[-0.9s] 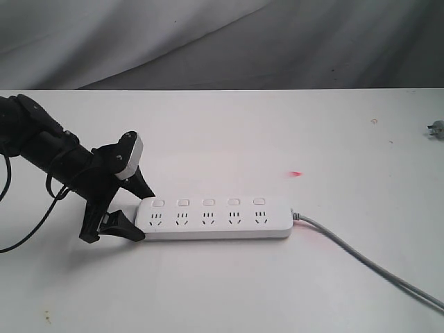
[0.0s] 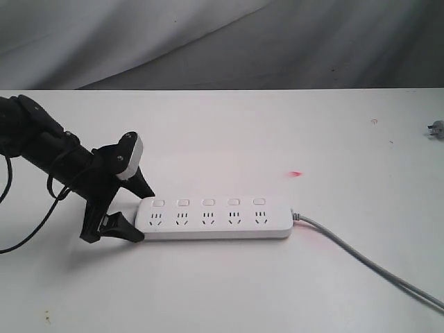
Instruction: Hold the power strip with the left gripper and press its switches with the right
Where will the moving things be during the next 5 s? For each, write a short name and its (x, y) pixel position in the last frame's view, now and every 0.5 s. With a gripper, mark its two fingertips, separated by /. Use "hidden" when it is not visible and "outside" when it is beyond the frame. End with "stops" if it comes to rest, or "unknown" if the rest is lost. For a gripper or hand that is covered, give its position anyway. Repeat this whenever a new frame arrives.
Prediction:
black robot gripper: (144, 238)/(154, 196) (136, 201)/(144, 143) (71, 122)/(109, 60) outside outside outside outside outside outside outside outside

